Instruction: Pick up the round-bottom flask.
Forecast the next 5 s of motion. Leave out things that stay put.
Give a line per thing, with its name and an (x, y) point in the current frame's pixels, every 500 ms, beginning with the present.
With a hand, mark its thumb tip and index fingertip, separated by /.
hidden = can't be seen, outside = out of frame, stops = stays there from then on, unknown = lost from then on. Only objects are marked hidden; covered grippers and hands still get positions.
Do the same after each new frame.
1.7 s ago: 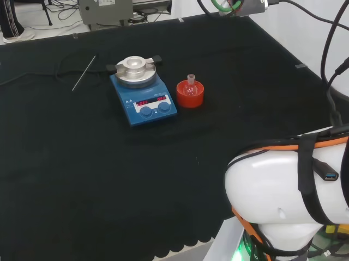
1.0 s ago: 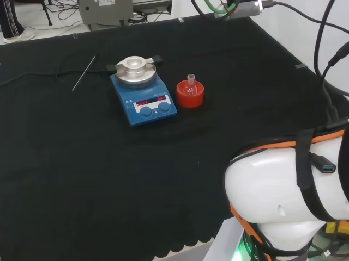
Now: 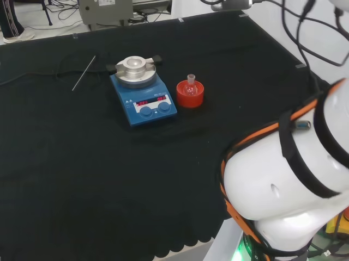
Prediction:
robot hand: outside outside outside (208, 39)/(223, 22) (210, 51)/(224, 33) (208, 66)/(219, 49) (203, 72)/(212, 55) (195, 80)/(204, 63) (188, 91)/(196, 72) (186, 87)/(195, 69) (185, 86)/(195, 69)

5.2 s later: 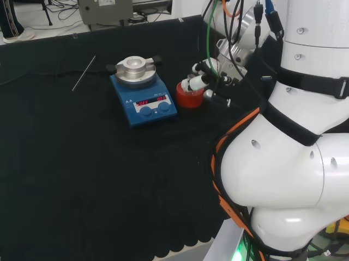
robot hand: (185, 86)/(195, 70) (185, 87)/(195, 71) (187, 85)/(195, 70) (186, 87)/(193, 73) (184, 90)/(191, 76) stops

